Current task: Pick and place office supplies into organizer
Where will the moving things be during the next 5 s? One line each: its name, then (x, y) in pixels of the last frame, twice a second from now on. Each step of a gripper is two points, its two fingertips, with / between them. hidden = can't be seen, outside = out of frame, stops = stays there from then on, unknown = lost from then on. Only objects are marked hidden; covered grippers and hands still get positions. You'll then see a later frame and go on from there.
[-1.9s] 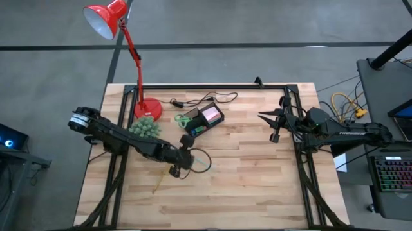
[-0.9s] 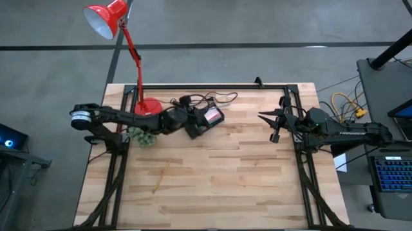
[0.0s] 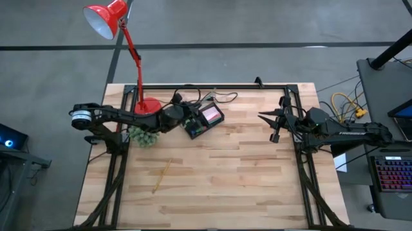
teal pencil: (202, 101) (201, 102) (199, 102) (200, 103) (200, 103) (199, 107) (199, 111) (199, 114) stops
robot's left gripper: (199, 103)/(199, 103) (197, 102)/(197, 102) (195, 105)/(195, 105) (197, 106)/(197, 106) (197, 106)/(197, 106) (197, 106)/(197, 107) (196, 105)/(197, 107) (196, 105)/(197, 108) (200, 108)/(201, 111) (204, 124)/(204, 127) (194, 143)/(193, 146)

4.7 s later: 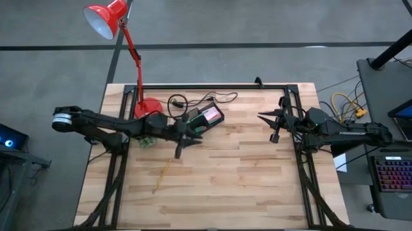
robot's left gripper: (200, 135)/(200, 138) (191, 146)/(190, 149) (180, 157)/(181, 159) (174, 171)/(175, 172) (163, 169)/(165, 171) (164, 171)/(166, 173) (166, 172)/(168, 174) (165, 172)/(167, 174) (165, 173)/(165, 174) (167, 173)/(167, 173) (176, 162)/(176, 162)

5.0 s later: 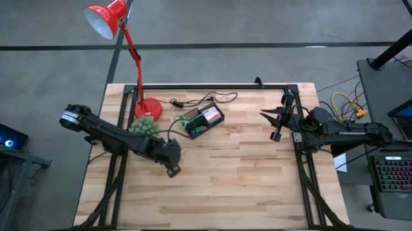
yellow pencil: hidden hidden (204, 116) (200, 107) (199, 105) (200, 108) stops
robot's left gripper: (176, 162)/(176, 162) (201, 140)/(201, 140) (206, 117)/(206, 117) (201, 103)/(201, 103) (196, 105)/(196, 105) (193, 106)/(195, 108) (207, 115)/(207, 118) (192, 122)/(192, 122) (167, 127)/(167, 127) (158, 130)/(158, 130) (161, 132)/(161, 132)
robot's right gripper: (260, 112)/(261, 111) (260, 112)/(261, 111) (260, 112)/(261, 111) (260, 112)/(261, 111) (260, 112)/(261, 111) (260, 112)/(261, 111) (260, 112)/(261, 111) (260, 112)/(261, 111) (260, 112)/(260, 111) (261, 111)/(261, 110) (251, 121)/(251, 120)

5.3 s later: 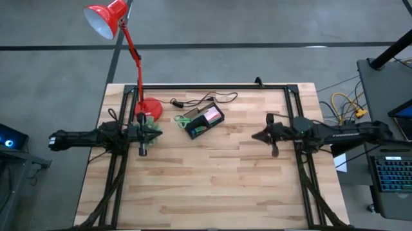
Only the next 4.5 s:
robot's right gripper: (251, 134)/(251, 134) (258, 137)/(258, 137) stops

